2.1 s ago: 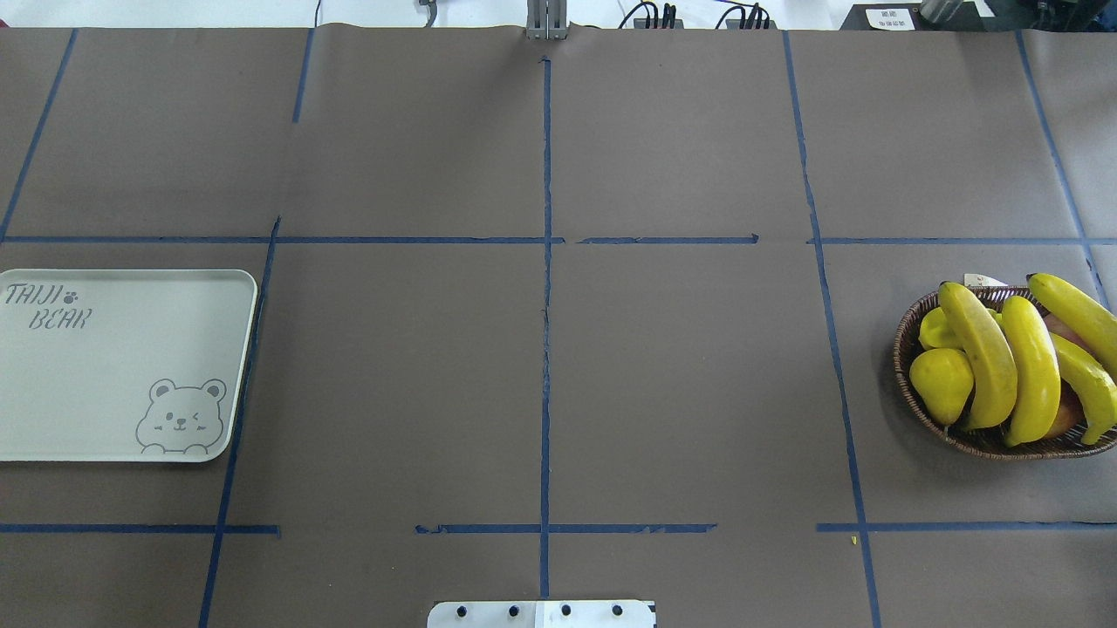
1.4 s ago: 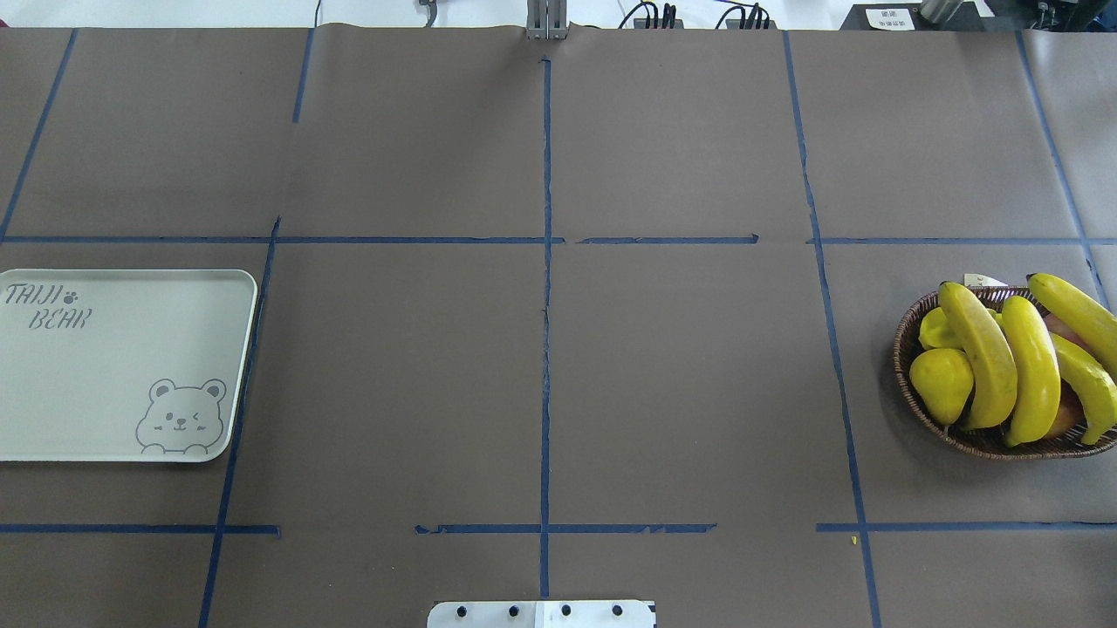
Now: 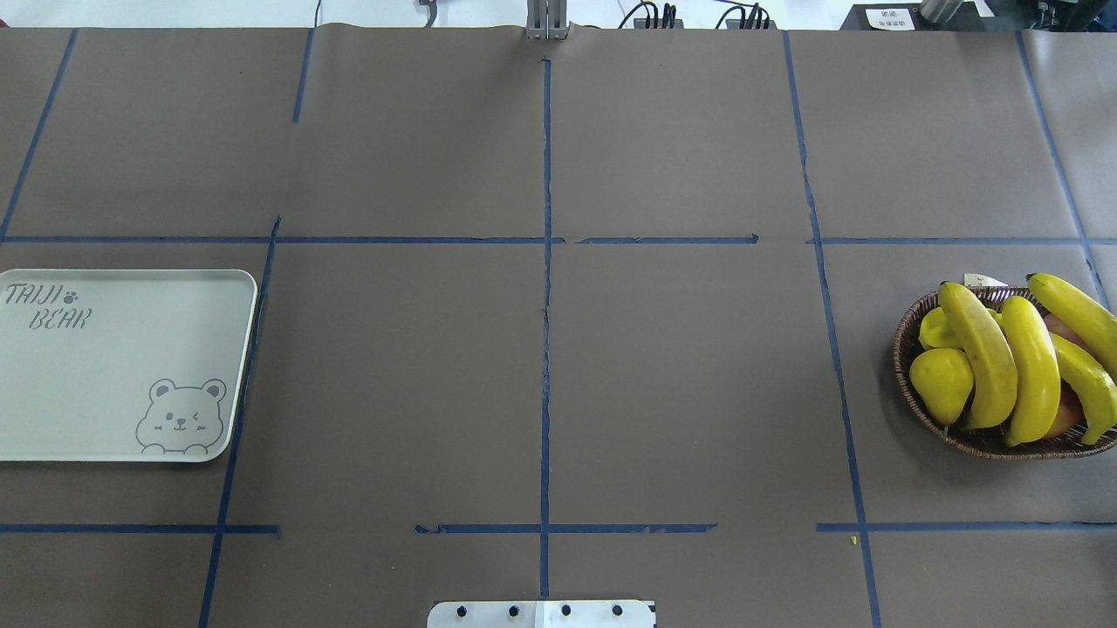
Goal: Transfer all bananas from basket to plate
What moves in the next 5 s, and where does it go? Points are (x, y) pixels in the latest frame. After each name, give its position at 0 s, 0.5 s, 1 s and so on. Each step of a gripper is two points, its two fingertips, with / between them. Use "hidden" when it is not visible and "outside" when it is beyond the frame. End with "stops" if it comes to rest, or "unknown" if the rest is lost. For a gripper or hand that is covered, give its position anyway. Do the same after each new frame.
yellow banana: (1082, 319) (1082, 319) (1079, 318) (1079, 318) (1080, 318) (1082, 318) (1090, 297) (1106, 234) (1079, 209) (974, 226) (827, 239)
robot's right gripper: outside (1113, 378)/outside (1107, 374)/outside (1109, 370)/outside (1112, 372)/outside (1101, 378)/outside (1115, 364)/outside outside (1106, 286)/outside (968, 272)/(987, 266) (812, 286)/(835, 284)

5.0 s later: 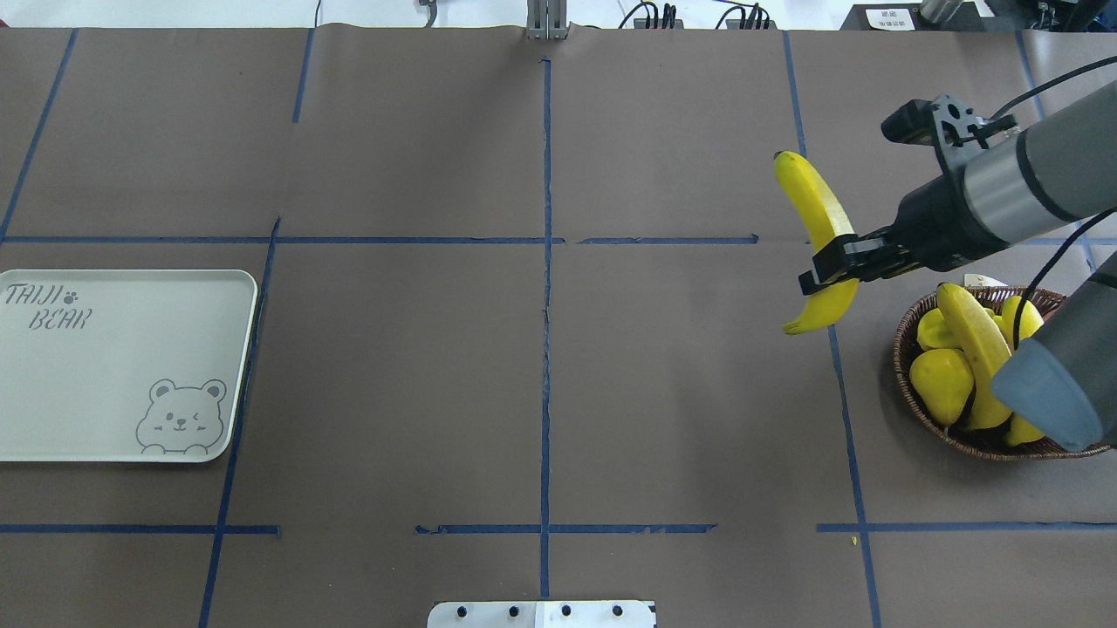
yellow banana: (824, 239) (665, 275) (552, 303) (505, 315) (486, 324) (479, 331) (475, 335) (472, 335) (462, 335) (317, 330) (185, 335)
robot's left gripper: outside (106, 228)/(167, 211) (292, 241)/(357, 207) (398, 269)/(464, 234) (426, 286)/(492, 252) (445, 293)/(499, 266) (465, 294)/(505, 273) (474, 291)/(497, 279) (453, 290)/(476, 279) (305, 287)/(326, 275) (132, 299)/(155, 286)
robot's right gripper: (809, 286)/(832, 284) (646, 323)/(672, 324) (529, 353)/(558, 354) (468, 365)/(497, 366) (454, 368)/(483, 369) (445, 378)/(475, 378) (440, 379)/(470, 379) (431, 376)/(481, 376) (465, 342)/(539, 346) (571, 297)/(640, 307) (675, 282)/(745, 281)

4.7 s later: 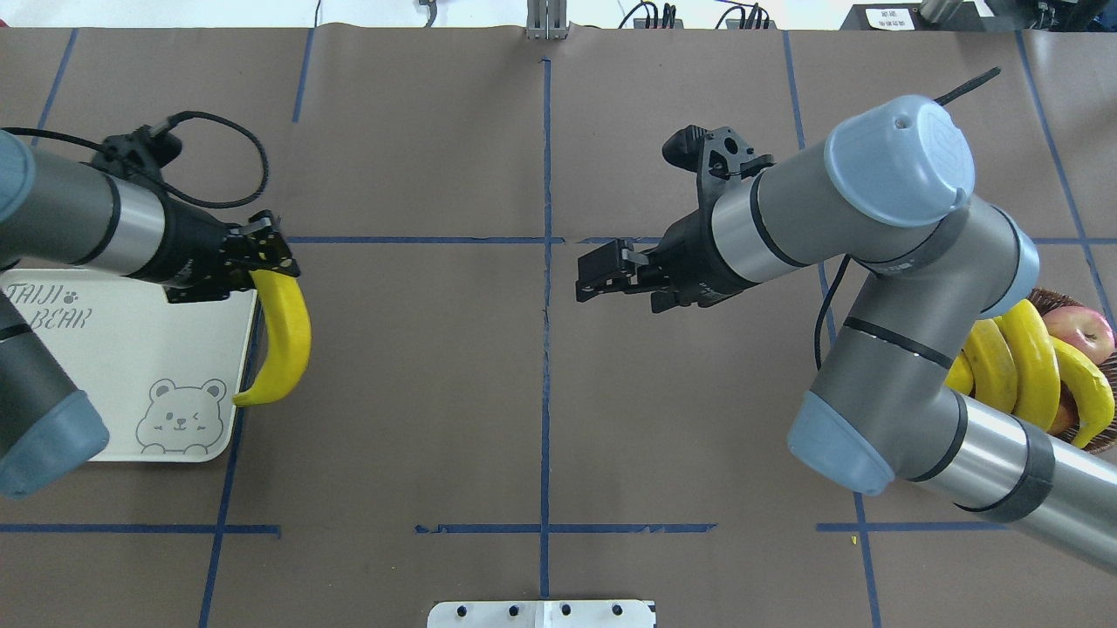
yellow banana: (283, 328) (100, 340) (11, 345) (4, 341) (4, 336) stops
robot's left gripper: (220, 288)/(242, 275) (66, 306)/(91, 295) outside/(24, 302) outside/(6, 310) outside/(6, 287) outside/(12, 261) stops
robot's right gripper: (615, 287)/(684, 294) (745, 290)/(818, 278) (865, 301)/(934, 271) (917, 308)/(982, 274) (943, 325)/(1007, 290) (1001, 369)/(1062, 335) (1043, 396)/(1099, 365) (1090, 396)/outside (1096, 396)/outside (1087, 400)/outside (1073, 414)/(1109, 394)

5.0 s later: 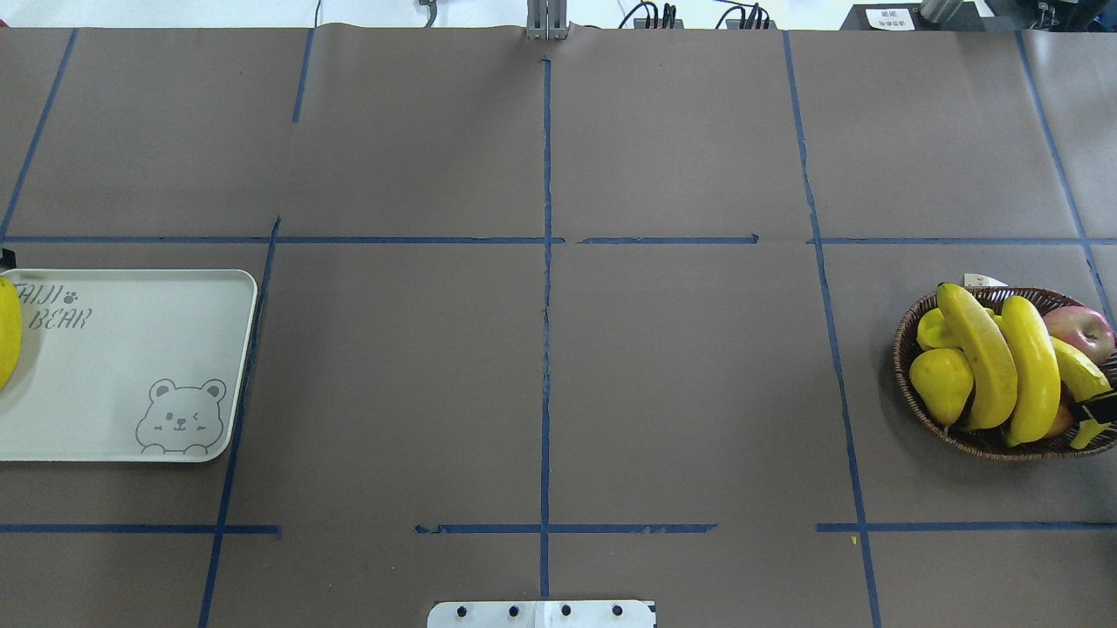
yellow banana: (1077, 379) (1077, 374) (1080, 346) (1082, 318) (1081, 288) (1038, 246) (951, 227) (837, 238) (723, 249) (630, 265) (573, 288)
robot's left gripper: outside/(9, 263) outside/(8, 264) outside/(9, 265) outside/(9, 265) outside/(11, 264) outside/(51, 227) (132, 210)/(186, 185) (256, 226)/(306, 182) (299, 227)/(349, 172) (365, 224)/(411, 157) (440, 268)/(488, 203)
robot's right gripper: (1073, 414)/(1109, 394) (1068, 420)/(1097, 402) (1073, 414)/(1091, 402) (1086, 388)/(1106, 377) (1101, 355)/outside (1041, 300)/(1060, 289) (884, 275)/(901, 266) (763, 282)/(783, 279) (667, 308)/(688, 308) (568, 343)/(592, 342) (504, 362)/(530, 361)

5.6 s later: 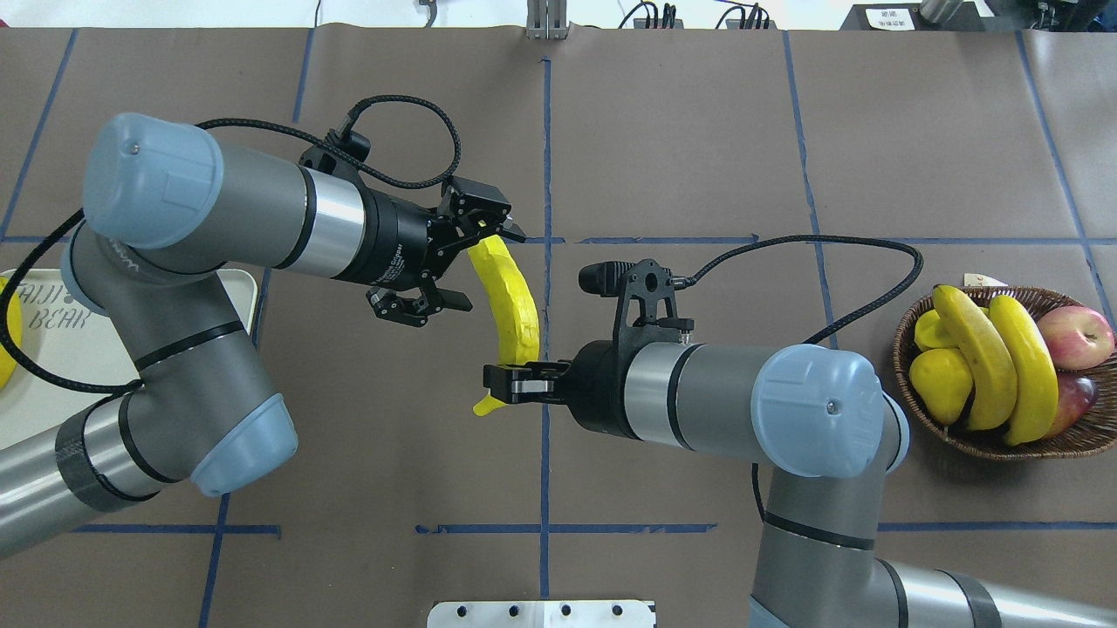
yellow banana: (508, 314) (507, 317) (505, 320) (507, 324) (496, 324) (431, 323) (327, 329) (153, 335) (53, 334) (42, 332) (44, 337)
robot's left gripper: (469, 300)/(519, 238) (477, 313)/(527, 252) (488, 309)/(527, 261) (500, 297)/(519, 274) (496, 299)/(514, 276) (455, 302)/(474, 281) (327, 302)/(350, 287) (143, 318)/(171, 307) (38, 295)/(66, 281) (30, 295)/(53, 279) (23, 309)/(45, 295)
robot's right gripper: (485, 375)/(513, 373) (479, 377)/(507, 376) (477, 382)/(505, 380) (476, 386)/(505, 384) (466, 385)/(535, 380) (523, 347)/(595, 348) (621, 303)/(692, 308) (730, 301)/(805, 291) (824, 315)/(898, 293) (846, 314)/(919, 290) (847, 313)/(920, 289)

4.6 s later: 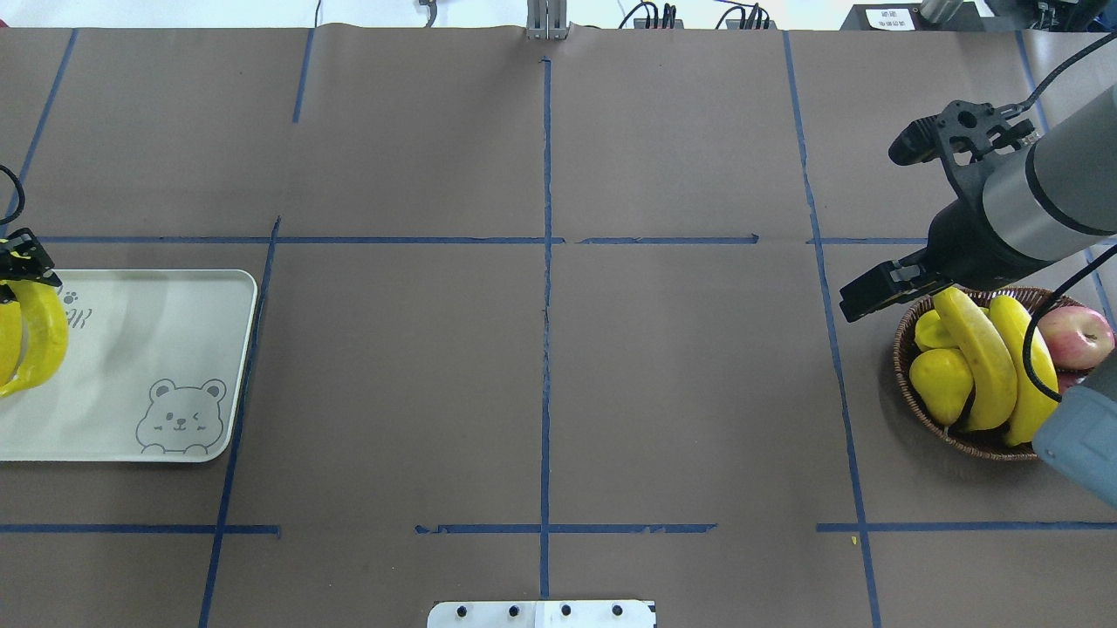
robot's left gripper: (30, 296)/(53, 281) (22, 311)/(45, 297) outside/(37, 262) (17, 269)/(71, 229) (40, 270)/(94, 233) (42, 271)/(96, 233) (39, 275)/(93, 237) (40, 278)/(94, 240) stops
robot's right gripper: (846, 314)/(920, 289) (846, 313)/(920, 289) (859, 317)/(932, 292) (934, 352)/(1005, 321) (1005, 386)/(1070, 356) (1018, 386)/(1076, 368) (1033, 385)/(1093, 369) (1026, 394)/(1086, 377) (1025, 400)/(1079, 384) (1023, 403)/(1067, 389) (1019, 406)/(1057, 393)

